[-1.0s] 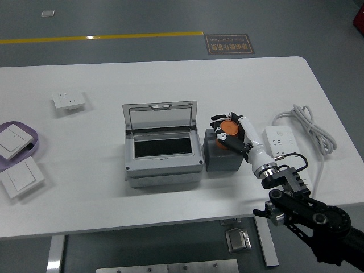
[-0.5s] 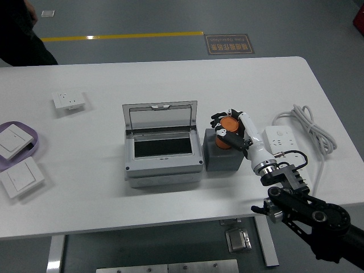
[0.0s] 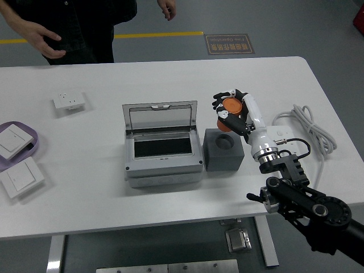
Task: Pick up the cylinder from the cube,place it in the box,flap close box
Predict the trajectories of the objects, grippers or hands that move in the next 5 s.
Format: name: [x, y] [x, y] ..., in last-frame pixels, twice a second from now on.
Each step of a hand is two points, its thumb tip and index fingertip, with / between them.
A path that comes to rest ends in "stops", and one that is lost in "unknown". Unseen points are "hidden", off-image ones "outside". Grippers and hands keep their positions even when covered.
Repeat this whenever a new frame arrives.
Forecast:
orange cylinder: [229, 115] [201, 113] [163, 122] [156, 141] [155, 144] [156, 150] stops
transparent hinged box lid: [160, 116] [160, 116] [160, 116] [160, 116] [160, 116] [160, 116] [160, 116] [160, 116] [160, 117] [160, 125] [162, 139]
white and black robot hand: [217, 107]/[214, 97] [183, 101]/[176, 93] [143, 126]/[135, 120] [138, 151]/[130, 143] [138, 153]/[129, 143] [138, 155]/[129, 142] [120, 140]/[119, 114] [121, 115]/[125, 87] [149, 114]/[153, 94] [152, 130]/[152, 107] [166, 134]/[167, 113]
human hand on the left: [60, 39]/[65, 53] [122, 80]/[119, 97] [139, 102]/[115, 133] [145, 103]/[124, 133] [147, 103]/[125, 132] [148, 103]/[125, 132] [146, 103]/[125, 132] [146, 103]/[125, 133] [146, 103]/[124, 133] [142, 100]/[120, 128] [124, 76]/[102, 101]
human hand on the right: [167, 18]/[169, 20] [190, 66]/[195, 73] [181, 101]/[202, 124] [183, 102]/[198, 128] [182, 101]/[198, 130] [182, 101]/[198, 129] [182, 100]/[199, 128] [182, 100]/[199, 129] [182, 101]/[199, 130] [182, 99]/[197, 124] [171, 88]/[182, 102]

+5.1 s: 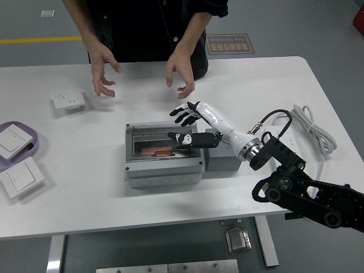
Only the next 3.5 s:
white and black robot hand: [168, 135]/[170, 114] [237, 79]/[242, 64] [305, 44]/[311, 34] [321, 44]/[328, 34] [320, 50]/[330, 38] [318, 52]/[328, 40] [316, 53]/[330, 38] [315, 53]/[330, 38]

